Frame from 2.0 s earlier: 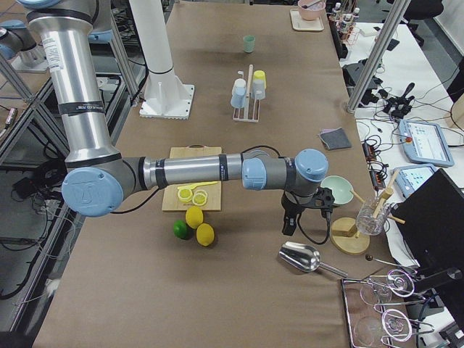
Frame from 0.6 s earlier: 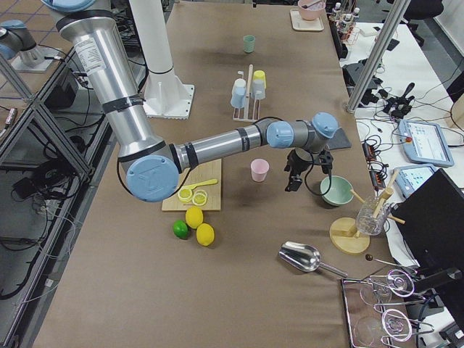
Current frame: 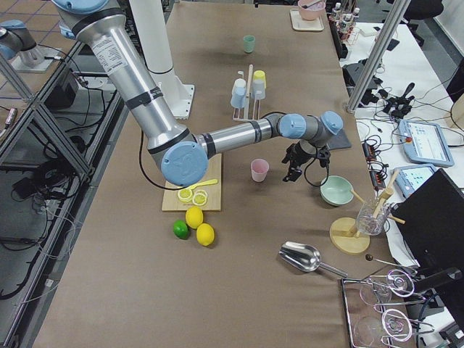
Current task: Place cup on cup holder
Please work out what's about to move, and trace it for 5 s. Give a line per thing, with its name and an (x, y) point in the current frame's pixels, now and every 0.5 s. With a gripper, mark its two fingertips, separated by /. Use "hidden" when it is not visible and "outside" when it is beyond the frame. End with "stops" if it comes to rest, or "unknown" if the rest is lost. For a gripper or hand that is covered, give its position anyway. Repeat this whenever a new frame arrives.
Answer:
robot's left gripper: (257, 5)/(255, 10) (263, 4)/(262, 9) (272, 2)/(271, 7) outside/(285, 1) (287, 2)/(288, 10) (278, 10)/(278, 19) (269, 17)/(269, 25) (269, 25)/(269, 33) (268, 34)/(268, 42) (262, 37)/(263, 45) (256, 41)/(256, 49)
robot's right gripper: (283, 164)/(284, 181) (280, 166)/(280, 183) (277, 167)/(278, 183) (273, 166)/(274, 182) (269, 163)/(269, 179) (265, 163)/(265, 180) (262, 165)/(262, 181) (259, 167)/(259, 182) (257, 167)/(257, 182) (256, 168)/(256, 180) (267, 159)/(267, 172)

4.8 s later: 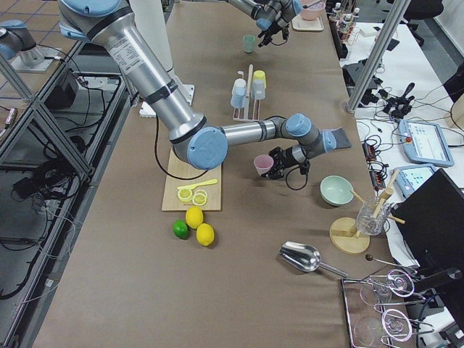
pink cup: (263, 165) hidden hidden hidden hidden (296, 97) (289, 92) (281, 86) (273, 81) (267, 80) (262, 81)
green cup: (249, 44) (249, 44) (249, 44) (251, 43) (256, 39) (261, 35) (276, 27) (292, 20) (309, 12) (303, 7) (291, 6)
robot's left gripper: (258, 40)/(258, 48) (253, 42)/(254, 50) (249, 44)/(249, 52) (245, 48)/(245, 54) (246, 47)/(247, 53) (259, 42)/(260, 46) (278, 40)/(280, 44) (298, 29)/(301, 32) (317, 13)/(319, 13) (317, 3)/(315, 1) (302, 0)/outside
robot's right gripper: (261, 164)/(261, 176) (276, 152)/(278, 166) (289, 134)/(292, 148) (292, 112)/(298, 123) (292, 103)/(304, 108) (288, 95)/(302, 94) (276, 87)/(290, 84) (273, 81)/(286, 77) (265, 78)/(278, 75) (258, 77)/(271, 73) (254, 79)/(266, 75)

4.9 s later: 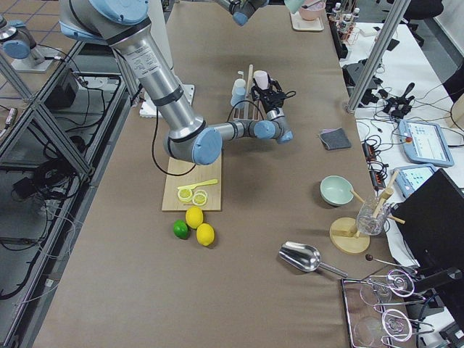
pink cup: (262, 80) (260, 87) (258, 93) (257, 99) stops
green cup: (293, 4) (278, 21) (264, 38) (252, 52) (249, 57) (246, 61) (243, 66) (241, 72) (240, 76) stops
robot's left gripper: outside (285, 21)/(279, 20) (271, 41)/(266, 41) (260, 48)/(254, 49) (253, 54)/(248, 55) (253, 58)/(248, 59) (253, 60)/(248, 62) (254, 58)/(248, 61) (259, 54)/(252, 57) (280, 35)/(275, 40) (308, 20)/(305, 28)
robot's right gripper: (254, 79)/(266, 75) (254, 80)/(268, 76) (255, 78)/(272, 73) (263, 72)/(281, 68) (275, 77)/(290, 80) (300, 91)/(301, 102) (305, 121)/(296, 137) (297, 126)/(286, 142) (291, 124)/(282, 141) (278, 136)/(273, 155) (268, 153)/(269, 173)

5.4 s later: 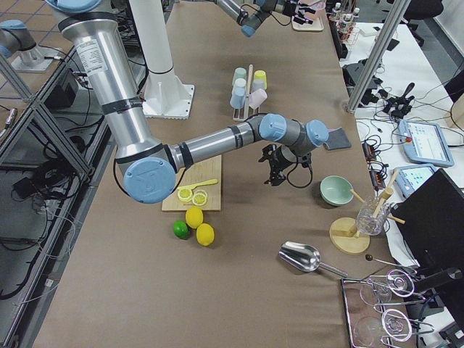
robot's left gripper: (315, 12)/(313, 21) (309, 1)/(307, 10) outside/(295, 9) (280, 5)/(276, 14) (262, 3)/(258, 10) (251, 6)/(249, 13) (250, 8)/(248, 14) (249, 9)/(248, 15) (250, 9)/(249, 16) (251, 10)/(250, 16) (253, 12)/(252, 17)
robot's right gripper: (260, 163)/(266, 183) (261, 183)/(267, 203) (262, 211)/(267, 234) (265, 222)/(265, 247) (267, 221)/(264, 247) (267, 224)/(264, 249) (268, 224)/(265, 249) (271, 223)/(269, 248) (273, 222)/(271, 247) (275, 220)/(274, 245) (275, 220)/(274, 244)

